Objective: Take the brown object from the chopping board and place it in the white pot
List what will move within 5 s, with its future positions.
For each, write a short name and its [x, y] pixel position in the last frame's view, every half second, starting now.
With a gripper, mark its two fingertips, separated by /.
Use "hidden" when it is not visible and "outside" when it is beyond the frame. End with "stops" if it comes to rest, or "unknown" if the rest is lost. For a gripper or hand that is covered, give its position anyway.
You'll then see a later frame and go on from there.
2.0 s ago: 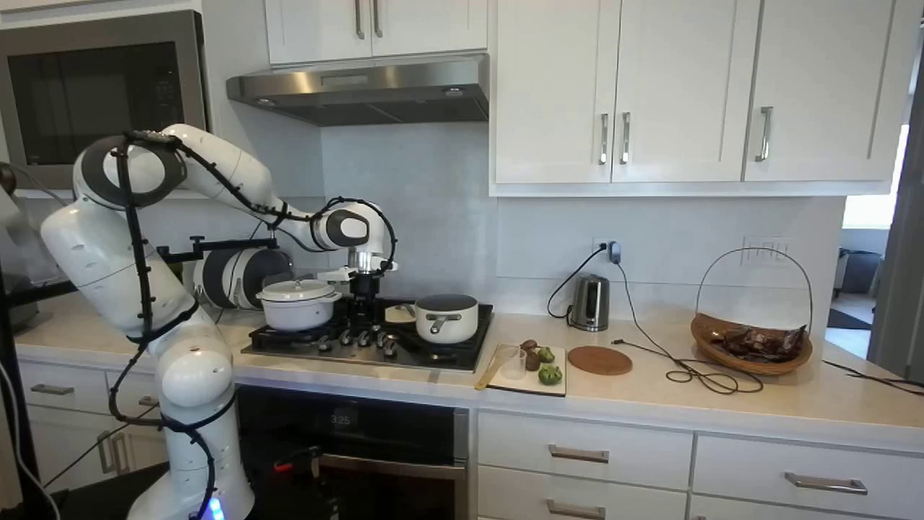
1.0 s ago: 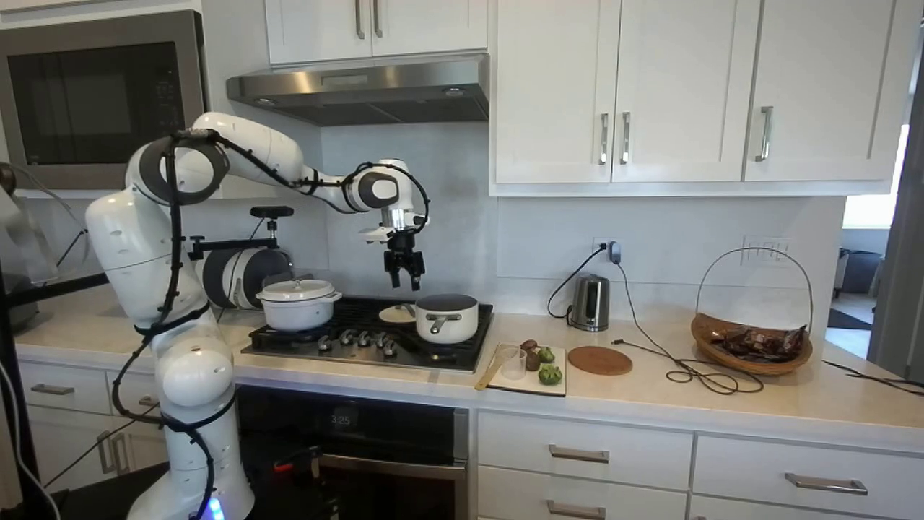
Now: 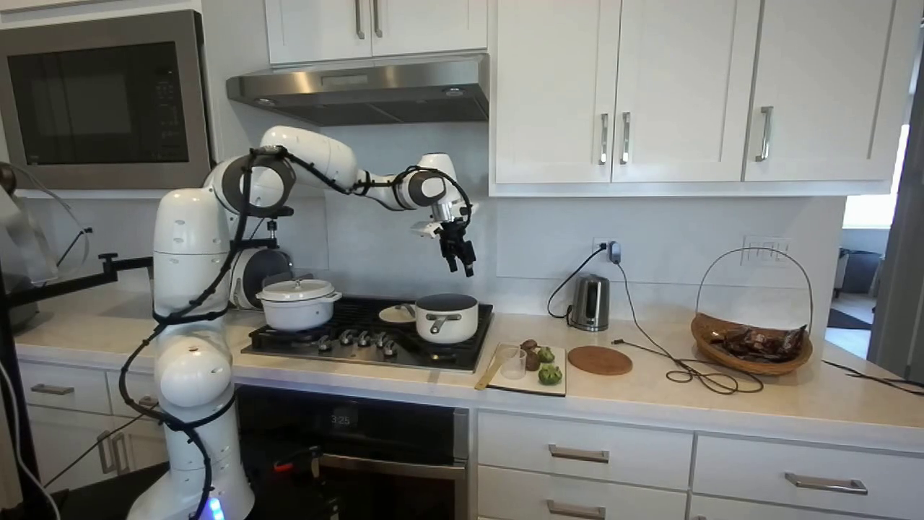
gripper: [470, 276]/[454, 271] [492, 283]/[480, 278] [508, 294]/[497, 289] [517, 306]/[505, 300] [526, 323]/[516, 315] [528, 333]/[516, 324] [527, 338]/[515, 329] [530, 340]/[518, 331] [534, 344]/[521, 334] stops

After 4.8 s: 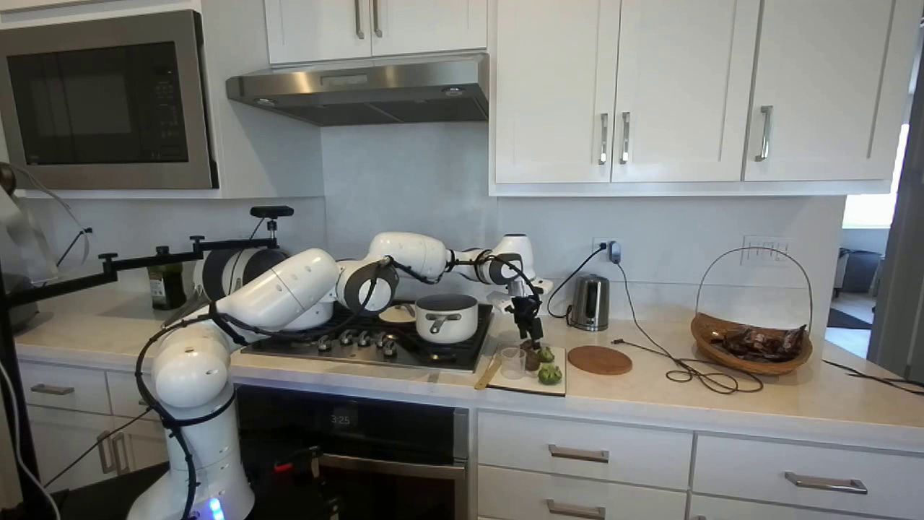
brown mushroom-like toy: [528, 345] [528, 345] [528, 345] [528, 342] [528, 331] [528, 320] [518, 298] [493, 273] [468, 254] [446, 253] [425, 270]
gripper: [536, 348]/[524, 338] [536, 348]/[524, 339] [532, 349]/[523, 342] [529, 349]/[524, 344] [529, 344]/[524, 339] [531, 325]/[525, 321] [522, 302]/[515, 298] [498, 276]/[490, 273] [471, 258]/[462, 254] [450, 257]/[441, 253] [429, 274]/[419, 270]

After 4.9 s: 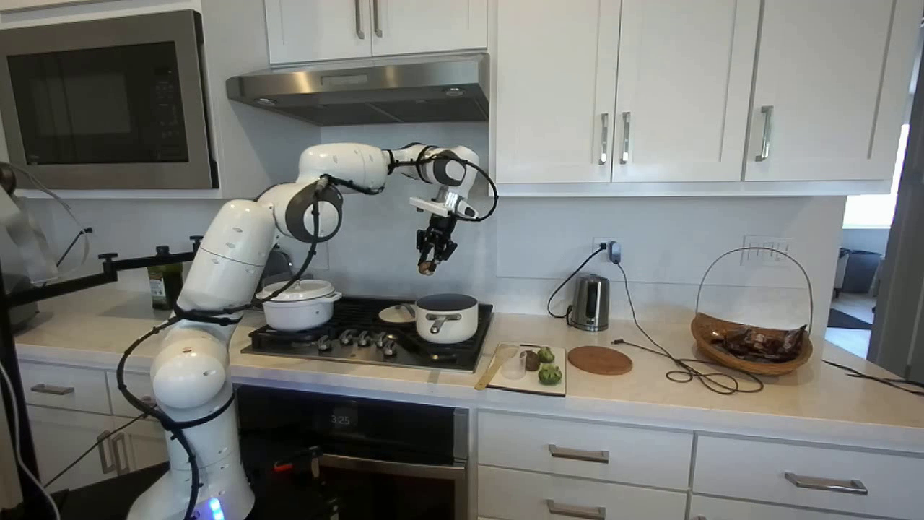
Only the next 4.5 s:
brown mushroom-like toy: [427, 267] [412, 288] [408, 296] [416, 293] [426, 291] [435, 290] hidden hidden hidden hidden
gripper: [431, 271]/[421, 267] [414, 296]/[405, 292] [413, 301]/[403, 297] [420, 297]/[410, 294] [430, 294]/[420, 291] [441, 293]/[431, 290] [445, 294]/[430, 290] [449, 292]/[427, 287] [443, 280]/[420, 276] [436, 261]/[413, 258]

